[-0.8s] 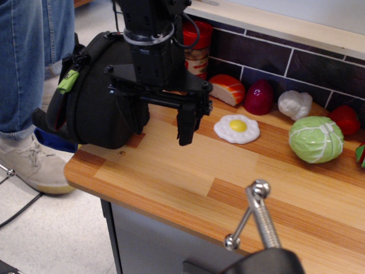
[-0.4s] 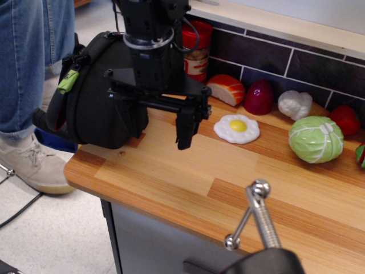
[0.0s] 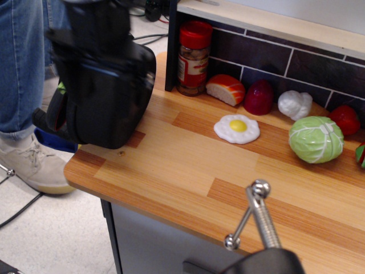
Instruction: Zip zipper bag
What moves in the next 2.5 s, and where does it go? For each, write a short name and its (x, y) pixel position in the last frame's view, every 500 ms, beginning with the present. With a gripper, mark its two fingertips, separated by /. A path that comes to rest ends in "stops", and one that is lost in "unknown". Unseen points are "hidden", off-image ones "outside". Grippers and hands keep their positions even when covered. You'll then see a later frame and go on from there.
green zipper pull tab: (68, 81) (68, 81) (68, 81) (68, 81) (66, 84) (54, 104)
black robot gripper: (75, 106)/(121, 118) (66, 99)/(110, 111) (57, 92)/(99, 104) (49, 87)/(89, 98) (56, 90)/(76, 96) (48, 108)/(60, 113)

